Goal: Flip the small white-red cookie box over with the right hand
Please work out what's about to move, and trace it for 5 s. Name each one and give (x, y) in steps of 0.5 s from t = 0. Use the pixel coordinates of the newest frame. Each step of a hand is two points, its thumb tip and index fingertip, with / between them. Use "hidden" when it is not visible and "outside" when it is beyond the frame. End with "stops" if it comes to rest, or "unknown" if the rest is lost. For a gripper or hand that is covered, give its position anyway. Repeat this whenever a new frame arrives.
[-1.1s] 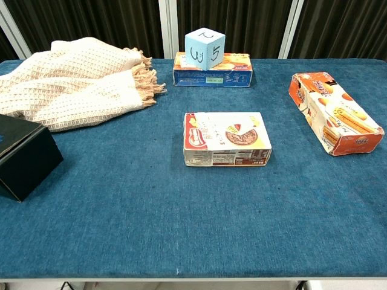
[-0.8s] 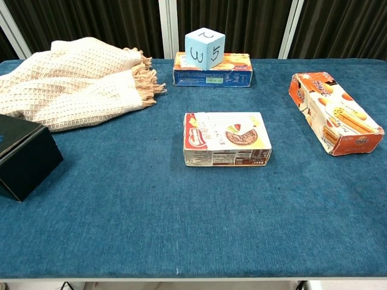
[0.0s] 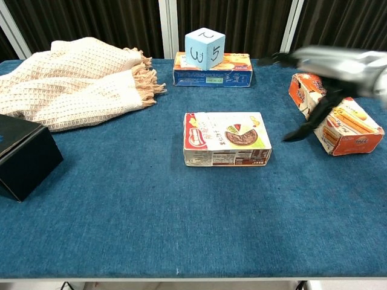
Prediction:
small white-red cookie box: (227, 138) (227, 138) (224, 131) (216, 104) (205, 92) (201, 111) (214, 115) (221, 115) (221, 115) (220, 113) (210, 101)
right robot hand: (284, 140)/(259, 63) (209, 164)/(187, 106) (200, 154)/(187, 98) (190, 113)/(194, 59) (187, 90)/(198, 38) (188, 109)/(199, 53) (217, 121)/(222, 54) (245, 120)/(236, 41) (244, 113)/(223, 31) (220, 121)/(198, 56) (210, 100)/(199, 58)

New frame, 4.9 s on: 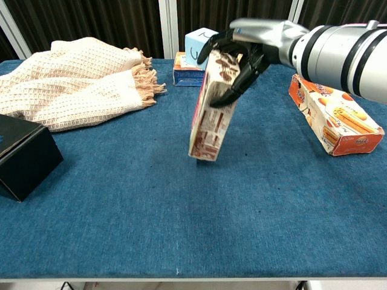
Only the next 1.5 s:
small white-red cookie box: (214, 105) (195, 87) (191, 107) (202, 123)
right robot hand: (212, 105)/(198, 62) (203, 81)/(203, 43) (202, 108)/(212, 54) (235, 128)/(235, 67)

